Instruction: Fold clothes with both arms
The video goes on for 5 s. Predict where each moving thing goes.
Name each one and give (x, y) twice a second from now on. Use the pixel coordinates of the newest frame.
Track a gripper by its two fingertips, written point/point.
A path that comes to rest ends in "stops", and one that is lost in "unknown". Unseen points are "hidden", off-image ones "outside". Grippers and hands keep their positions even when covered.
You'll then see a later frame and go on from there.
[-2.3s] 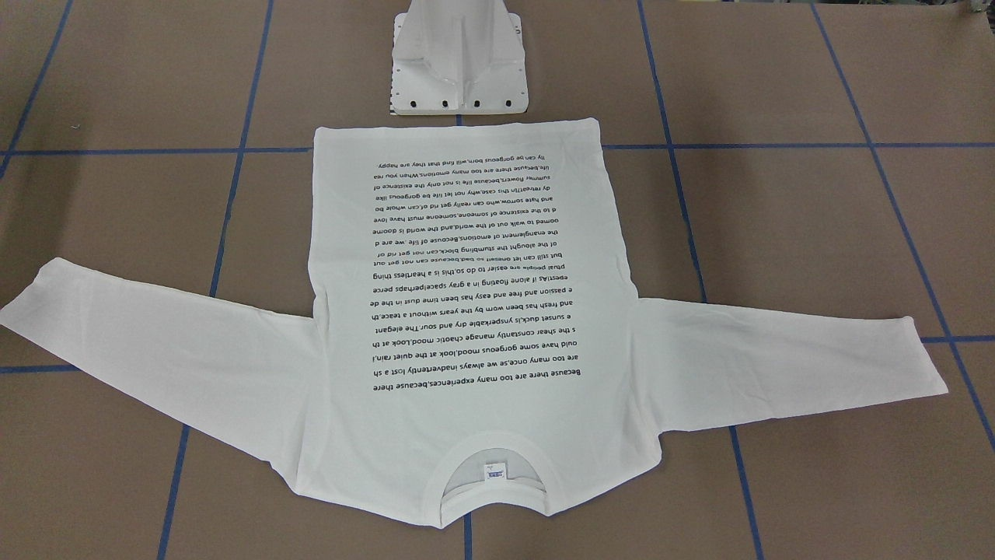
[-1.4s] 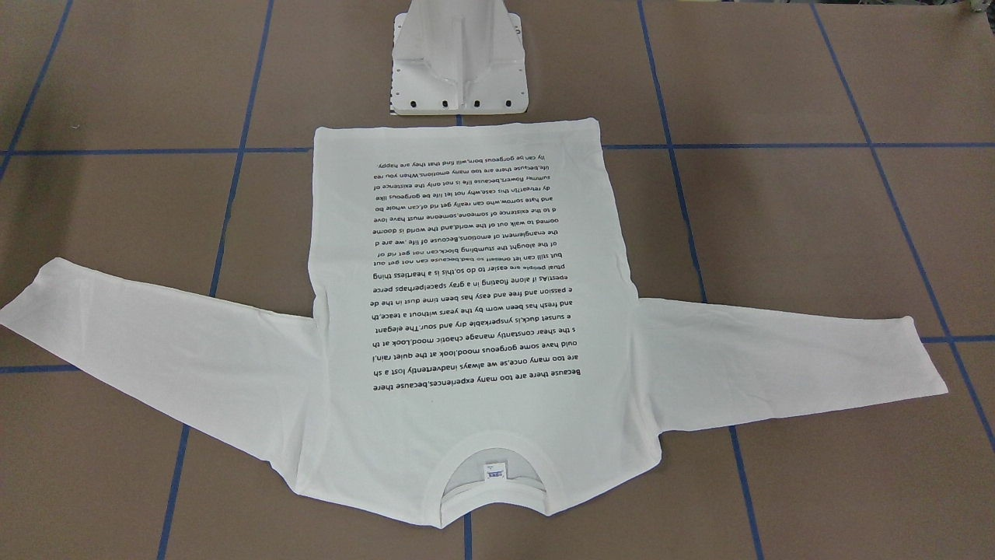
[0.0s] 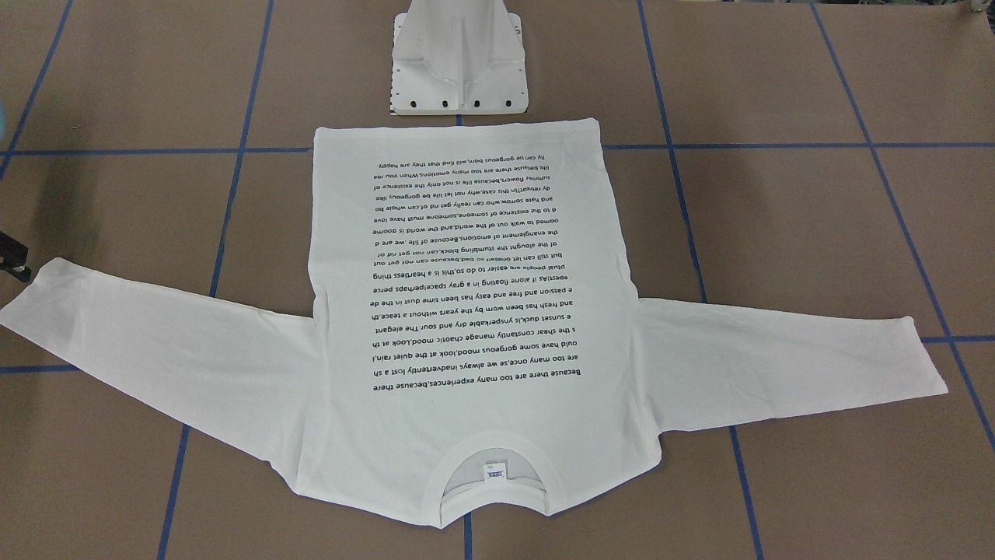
white long-sleeve shirt with black text: (474, 331) (474, 331) (474, 331) (474, 331) (475, 331) (478, 331) (490, 331) (502, 330) (512, 329) (522, 328) (531, 327)
robot's right gripper: (27, 276)/outside (35, 308)/outside (38, 306)/outside (43, 305)/outside (41, 309)/(13, 314) (47, 297)/(46, 298) (87, 280)/(86, 280) (238, 275)/(237, 275) (428, 244)/(426, 245) (548, 243)/(547, 244) (572, 258)/(571, 258)

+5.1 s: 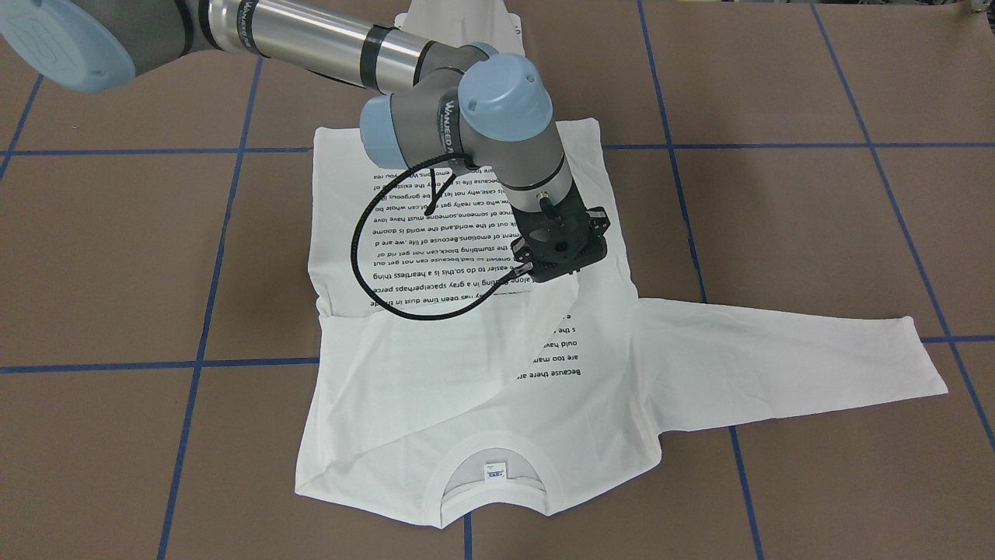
robot's left gripper: outside outside outside outside outside outside/(964, 292) outside/(942, 351) (973, 358)/(920, 362) (953, 356)/(903, 359) stops
robot's right gripper: (574, 266)/(573, 266) (606, 284)/(605, 285) (625, 283)/(622, 284) (655, 270)/(611, 288) (624, 254)/(562, 266) (455, 257)/(387, 259) (279, 267)/(205, 274) (245, 269)/(170, 278) stops

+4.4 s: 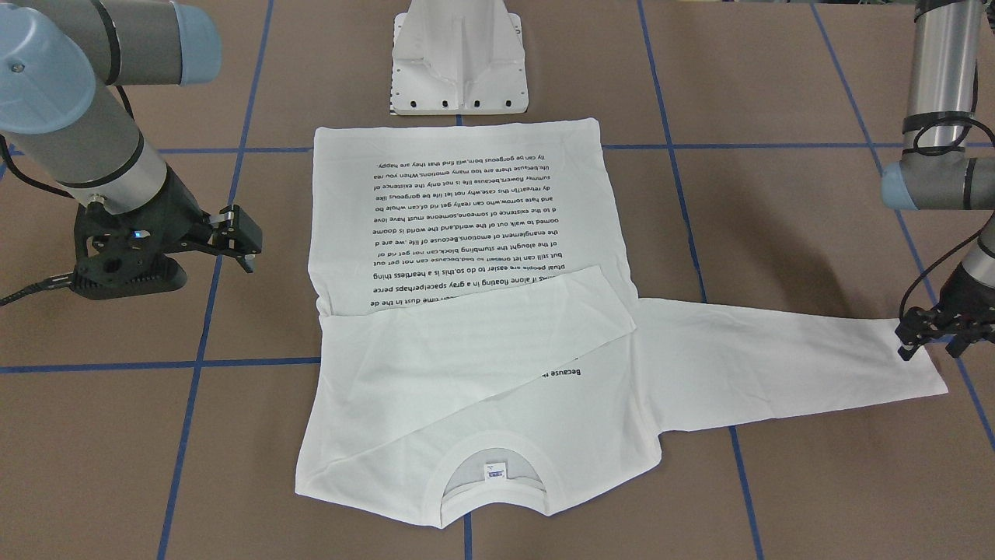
white long-sleeve shirt with black text: (533, 327) (533, 327) (533, 327) (533, 327) (533, 327) (535, 327) (538, 327) (525, 326) (511, 325) (497, 324) (489, 323)
robot's left gripper: (949, 356)/(904, 358) (949, 354)/(904, 357) (949, 353)/(905, 356) (947, 353)/(905, 356) (943, 354)/(906, 357) (935, 356)/(910, 358) (920, 359)/(913, 360) (889, 352)/(888, 352) (849, 363)/(847, 363) (701, 337)/(700, 337) (470, 282)/(468, 282)
robot's right gripper: (250, 267)/(175, 277) (250, 266)/(176, 276) (250, 265)/(175, 275) (250, 264)/(175, 274) (250, 261)/(175, 271) (249, 259)/(174, 269) (248, 258)/(173, 268) (237, 252)/(163, 261) (212, 249)/(138, 256) (189, 255)/(115, 260) (160, 256)/(89, 265)

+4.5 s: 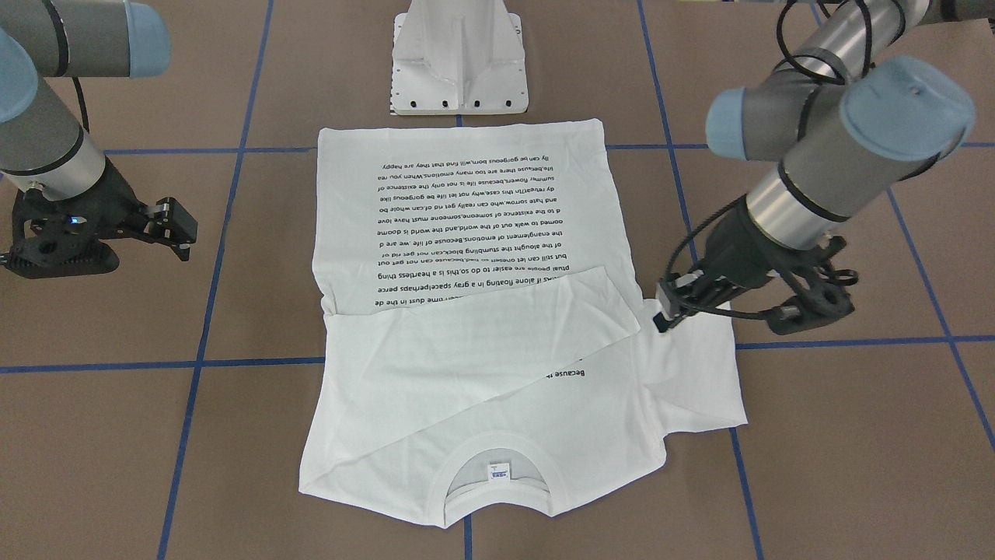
white long-sleeve shirt with black text: (496, 324) (488, 323) (480, 322) stops
robot's left gripper: (678, 332)/(676, 332) (453, 276)/(451, 277) (380, 242)/(378, 242) (374, 263)/(372, 263) (356, 257)/(355, 257) (351, 241)/(326, 239) (388, 246)/(337, 238) (461, 249)/(408, 241) (548, 235)/(495, 227) (592, 213)/(540, 205) (592, 203)/(539, 194)
robot's right gripper: (187, 256)/(113, 261) (157, 256)/(87, 265) (148, 255)/(77, 265) (148, 256)/(78, 265) (150, 256)/(79, 265) (151, 256)/(80, 265) (156, 255)/(87, 264) (227, 238)/(165, 246) (307, 181)/(252, 185) (342, 145)/(291, 148) (354, 132)/(306, 132)

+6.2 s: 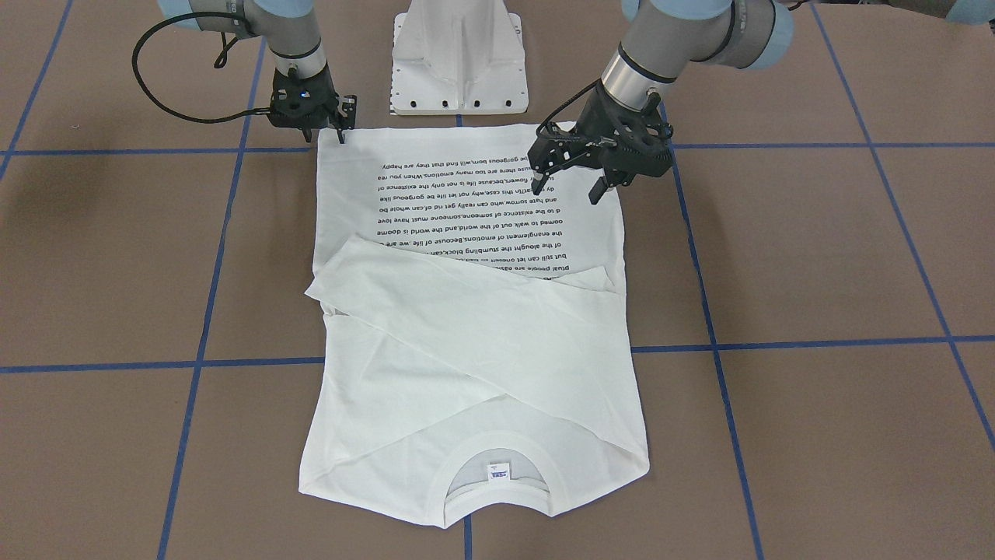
robot's left gripper: (587, 204)/(534, 194) (585, 203)/(532, 194) (582, 202)/(529, 192) (582, 203)/(529, 192) (593, 198)/(542, 192) (596, 165)/(551, 167) (604, 145)/(563, 151) (597, 123)/(558, 130) (602, 116)/(562, 122) (610, 124)/(570, 127) (622, 129)/(582, 128)
robot's right gripper: (343, 139)/(313, 138) (341, 139)/(314, 138) (338, 140)/(316, 139) (329, 139)/(327, 139) (335, 137)/(333, 137) (342, 136)/(340, 136) stops

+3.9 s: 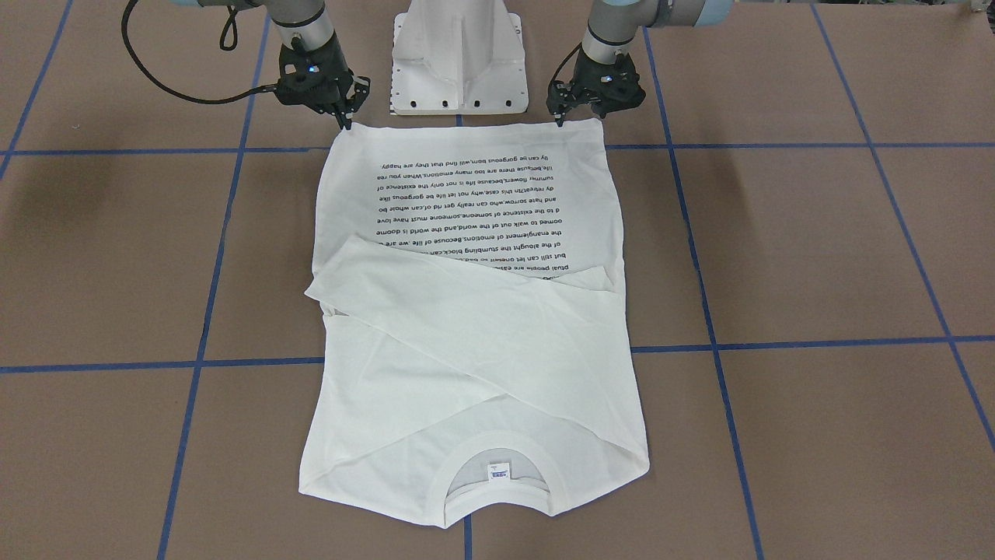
robot's left gripper: (599, 114)/(559, 121) (607, 122)/(567, 125) (621, 129)/(581, 128) (613, 130)/(574, 130) (612, 134)/(573, 135) (612, 137)/(576, 139) (607, 137)/(577, 138) (603, 137)/(578, 138) (596, 136)/(579, 136) (588, 134)/(583, 134) (583, 123)/(581, 123)

